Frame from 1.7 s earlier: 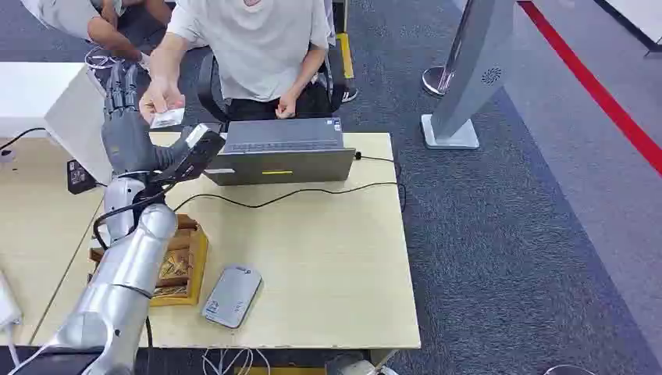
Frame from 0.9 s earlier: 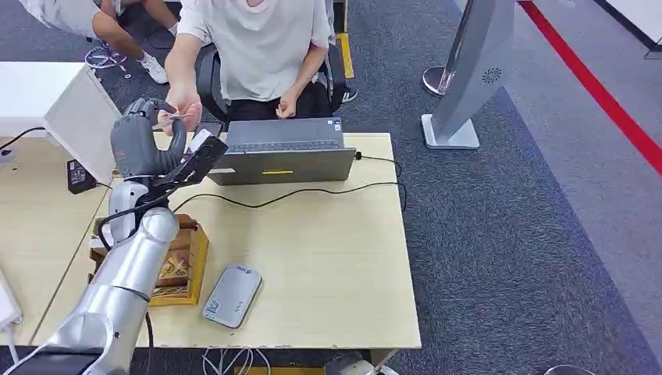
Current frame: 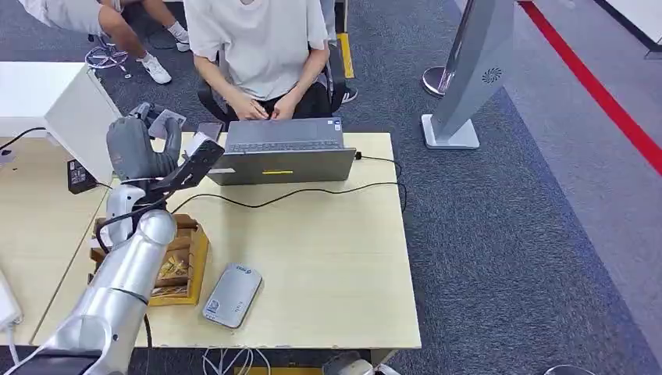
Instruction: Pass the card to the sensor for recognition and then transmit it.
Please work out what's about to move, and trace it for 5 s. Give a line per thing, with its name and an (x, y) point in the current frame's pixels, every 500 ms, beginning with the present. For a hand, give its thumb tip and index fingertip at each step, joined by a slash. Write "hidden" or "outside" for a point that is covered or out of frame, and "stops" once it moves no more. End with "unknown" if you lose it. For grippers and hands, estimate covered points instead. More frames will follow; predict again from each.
white card: (167, 123) (194, 156) (221, 189) (243, 225) (252, 255) (253, 265) (251, 257) (250, 236) (218, 145) (201, 64) hidden
gray robot hand: (173, 120)/(160, 110) (200, 155)/(192, 145) (227, 190)/(223, 181) (250, 227)/(249, 218) (261, 258)/(261, 247) (260, 268)/(262, 256) (259, 260)/(261, 249) (259, 239)/(261, 229) (229, 145)/(221, 131) (209, 65)/(200, 50) (218, 66)/(212, 35)
human hand on the right: (273, 114)/(276, 119) (271, 113)/(273, 119) (269, 112)/(271, 118) (268, 111)/(269, 118) (268, 112)/(269, 119) (268, 114)/(270, 119) (268, 114)/(270, 119) (269, 113)/(271, 119) (254, 87)/(252, 97) (225, 54)/(222, 65) (214, 55)/(212, 67)

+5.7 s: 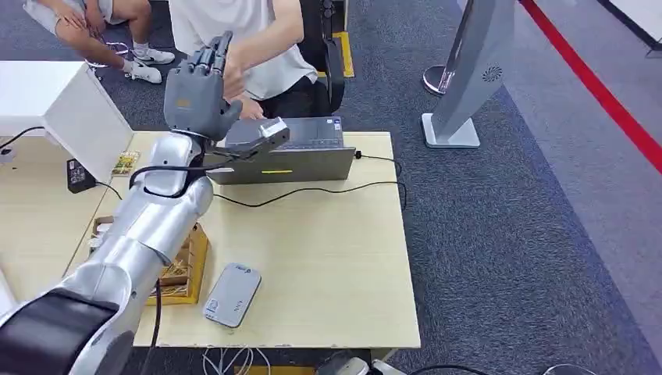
gray robot hand: (238, 105)/(229, 33) (238, 126)/(214, 56) (224, 191)/(197, 127) (223, 253)/(217, 194) (213, 289)/(218, 228) (213, 302)/(219, 242) (215, 318)/(220, 263) (217, 315)/(218, 264) (219, 313)/(216, 265) (215, 310)/(207, 261) (209, 307)/(197, 258)
human hand on the left: (262, 111)/(258, 119) (263, 112)/(260, 119) (259, 110)/(257, 119) (229, 40)/(236, 53) (236, 36)/(241, 41) (234, 34)/(239, 38) (239, 39)/(244, 44) (247, 59)/(252, 67) (255, 78)/(260, 89) (269, 93)/(271, 103) (281, 111)/(277, 118)
human hand on the right: (219, 83)/(217, 97) (193, 104)/(186, 112) (180, 127)/(170, 131) (234, 33)/(231, 41) (234, 28)/(227, 34) (233, 26)/(227, 31) (238, 34)/(232, 40) (255, 66)/(253, 72) (272, 98)/(274, 104) (279, 111)/(283, 117) (280, 110)/(283, 117)

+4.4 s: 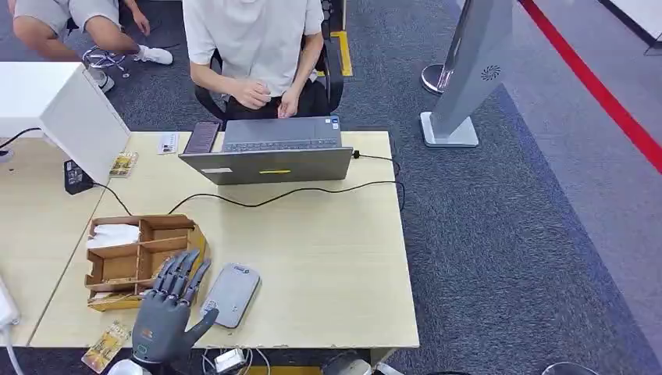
gray robot hand: (216, 311)/(209, 261) (210, 307)/(199, 259) (204, 307)/(189, 256) (198, 309)/(181, 258) (192, 311)/(173, 261) (188, 311)/(167, 261) (193, 300)/(169, 251) (195, 299)/(169, 251) (193, 315)/(167, 267) (188, 322)/(161, 275) (178, 316)/(146, 270)
human hand on the left: (266, 88)/(270, 99) (281, 111)/(277, 118) (280, 112)/(276, 118) (280, 113)/(276, 118) (280, 113)/(275, 119) (280, 114)/(275, 119) (280, 114)/(275, 119) (280, 114)/(275, 119) (280, 114)/(275, 119) (268, 115)/(264, 121) (238, 117)/(236, 125)

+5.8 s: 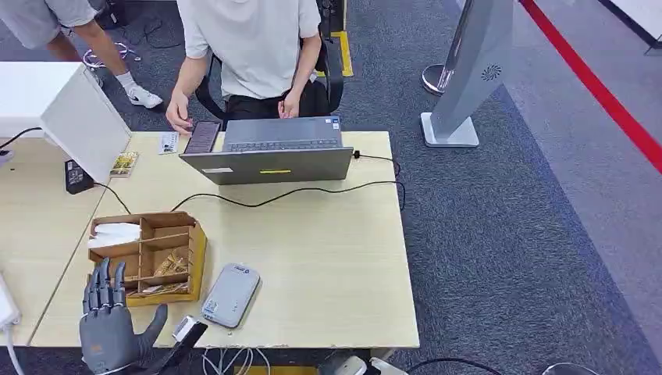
gold card: (165, 289) (165, 289) (165, 288) (167, 286) (168, 283) (162, 274) (139, 237) (149, 188) (188, 131) (219, 85) hidden
cardboard organizer box: (147, 260) (147, 260) (147, 260) (142, 268) (136, 281) (136, 279) (136, 273) stops
gray robot hand: (163, 306)/(123, 263) (183, 301)/(146, 255) (182, 293)/(155, 263) (179, 286)/(166, 277) (180, 281)/(173, 273) (173, 270)/(167, 262) (150, 229)/(145, 221) (154, 184)/(153, 175) (197, 131)/(197, 121) (231, 90)/(230, 77) (230, 100)/(223, 69)
human hand on the left: (190, 121)/(191, 132) (192, 123)/(194, 133) (193, 121)/(195, 131) (193, 120)/(194, 132) (192, 117)/(194, 128) (193, 112)/(196, 120) (197, 106)/(199, 115) (195, 114)/(192, 124) (207, 95)/(202, 104) (218, 83)/(210, 91) (200, 104)/(191, 111)

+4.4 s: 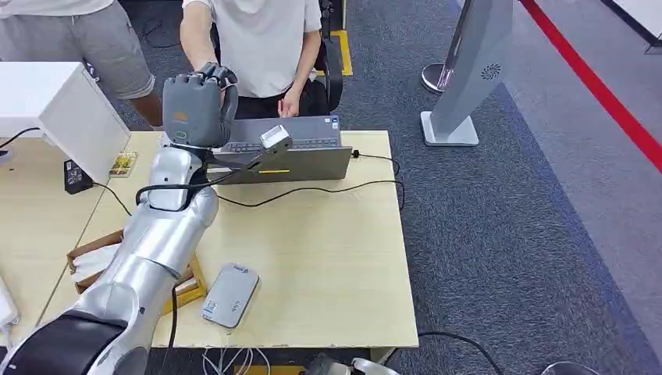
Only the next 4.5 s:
gold card: (219, 85) hidden (121, 142) (123, 167) (125, 191) (122, 240) (115, 301) (108, 302) stops
gray robot hand: (232, 88)/(232, 78) (230, 96)/(225, 75) (233, 116)/(212, 45) outside outside outside outside outside outside outside
human hand on the left: (217, 80)/(210, 88) (220, 96)/(209, 102) (119, 136)/(117, 151) (125, 161)/(120, 173) (132, 187)/(124, 195) (138, 236)/(129, 245) (143, 296)/(134, 308) (143, 256)/(130, 277) (169, 175)/(155, 188) (190, 121)/(183, 134)
human hand on the right: (280, 110)/(284, 116) (281, 110)/(286, 116) (282, 110)/(287, 116) (290, 106)/(295, 114) (297, 103)/(304, 113) (300, 102)/(307, 112) (300, 103)/(307, 113) (302, 100)/(309, 111) (298, 97)/(306, 107) (294, 99)/(303, 109)

